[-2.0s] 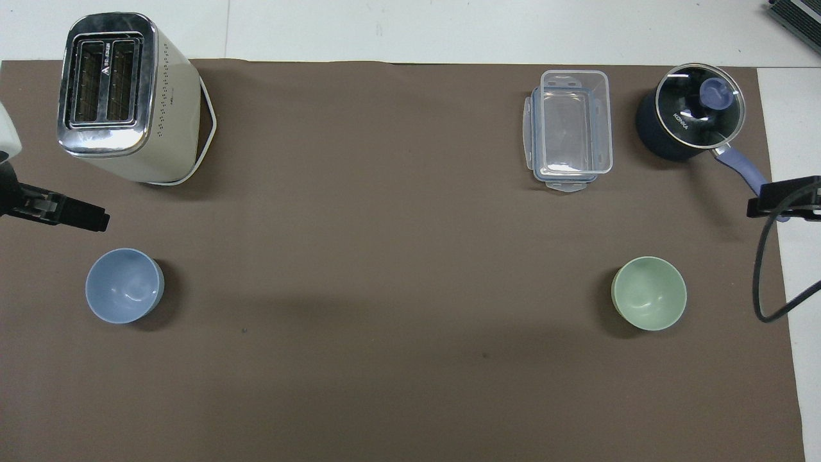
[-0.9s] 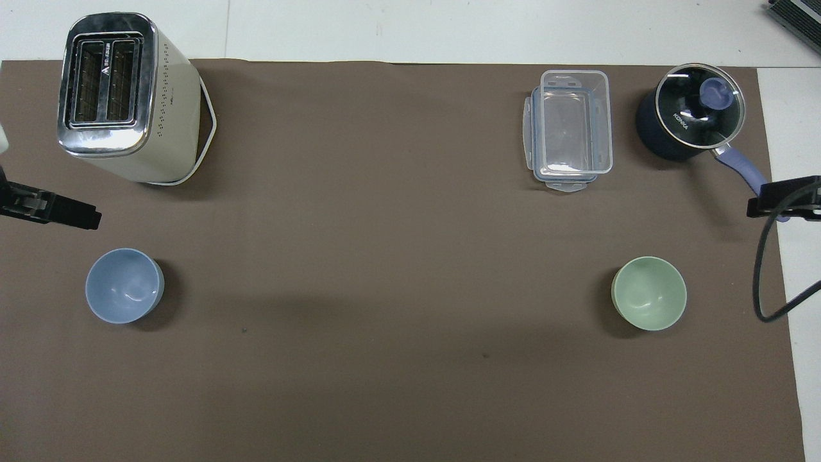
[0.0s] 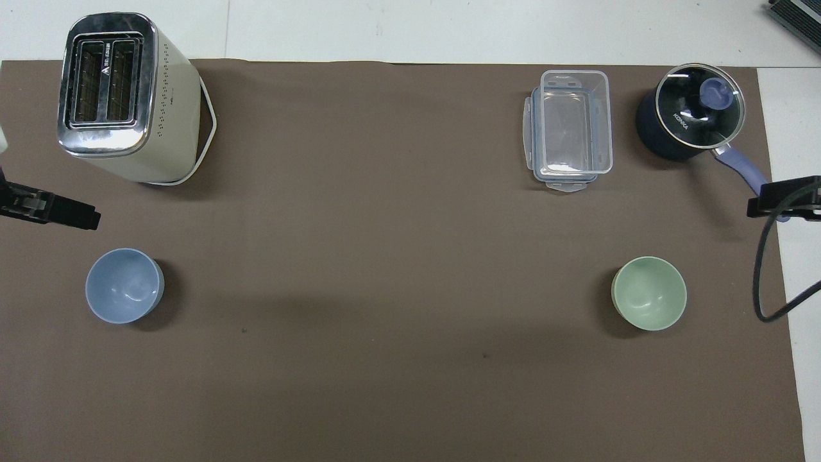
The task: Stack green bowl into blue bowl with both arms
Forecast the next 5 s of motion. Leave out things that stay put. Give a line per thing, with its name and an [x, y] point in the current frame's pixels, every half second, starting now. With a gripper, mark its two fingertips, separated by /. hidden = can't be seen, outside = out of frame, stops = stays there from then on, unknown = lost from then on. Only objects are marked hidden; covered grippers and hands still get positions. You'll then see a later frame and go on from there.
robot's left gripper: [91, 219]/[22, 206] [90, 219]/[21, 206] [88, 219]/[19, 206] [87, 219]/[18, 206] [66, 225]/outside [81, 233]/[23, 224] [67, 263]/[20, 255] [96, 290]/[61, 285] [108, 295]/[87, 293] [98, 292]/[96, 291] [159, 278]/[157, 278]
robot's right gripper: outside/[752, 206] outside/[752, 206] outside/[752, 206] outside/[752, 206] outside/[752, 206] outside/[751, 206] [807, 216]/[737, 208] [774, 225]/[711, 222] [746, 237]/[689, 237] [720, 247]/[667, 247] [718, 250]/[666, 251]

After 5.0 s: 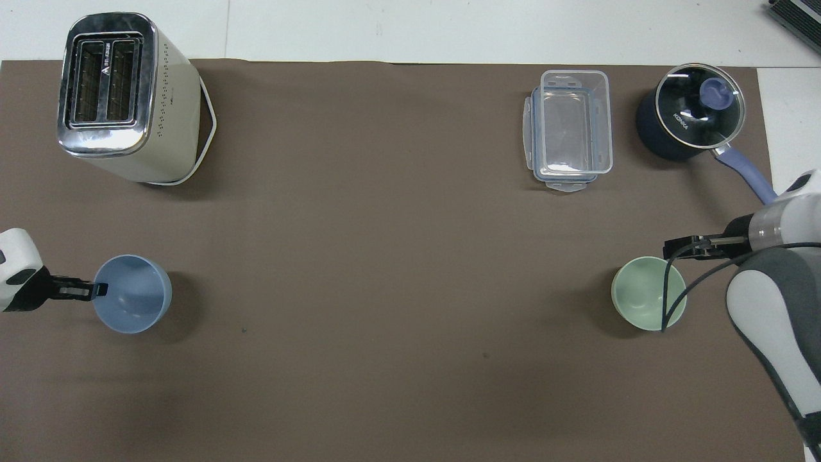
blue bowl: [132, 294] [330, 289] [352, 293] [364, 292] [392, 289] stops
green bowl: [649, 293] [649, 293] [649, 293] [649, 293] [650, 291] [663, 281] [672, 264] [636, 251] [513, 241] [404, 257] [387, 274]
robot's left gripper: [165, 278]/[163, 278] [298, 286]/[296, 286] [320, 292]/[318, 292] [332, 291]/[330, 291] [360, 289]/[357, 289] [366, 282]/[337, 285] [289, 254]/[239, 252] [196, 211]/[137, 205] [118, 202]/[51, 194] [100, 208]/[30, 200] [101, 211]/[31, 204]
robot's right gripper: [718, 250]/[666, 252] [711, 262]/[662, 266] [702, 279]/[657, 284] [685, 285]/[660, 288] [676, 284]/[673, 284] [692, 274]/[689, 274] [702, 254]/[699, 254] [628, 240]/[625, 240] [526, 245]/[523, 245] [439, 265]/[436, 264] [422, 281]/[419, 281]

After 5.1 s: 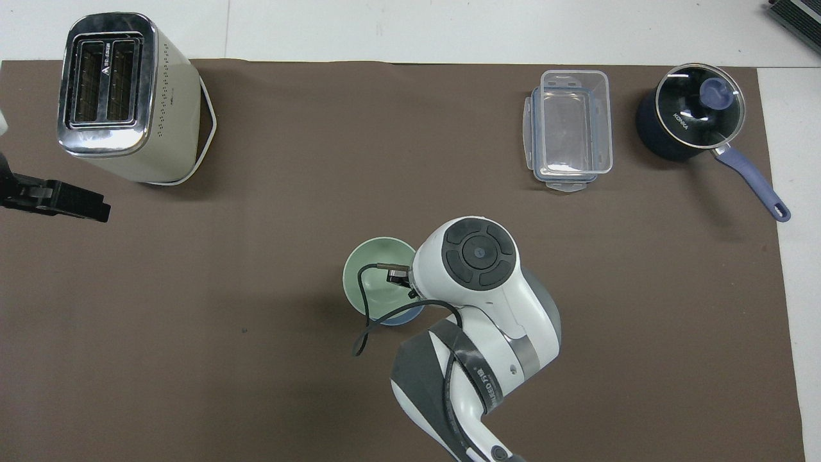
green bowl: [384, 277] [382, 287] [384, 296] [386, 291] stops
robot's right gripper: [422, 283]/[419, 283] [421, 294]/[418, 293] [422, 302]/[419, 301] [423, 294]/[420, 293] [425, 293]/[418, 292] [430, 290]/[411, 287] [503, 239]/[452, 228] [610, 207]/[552, 192] [715, 211]/[648, 196] [798, 221]/[727, 206] [807, 219]/[734, 207]

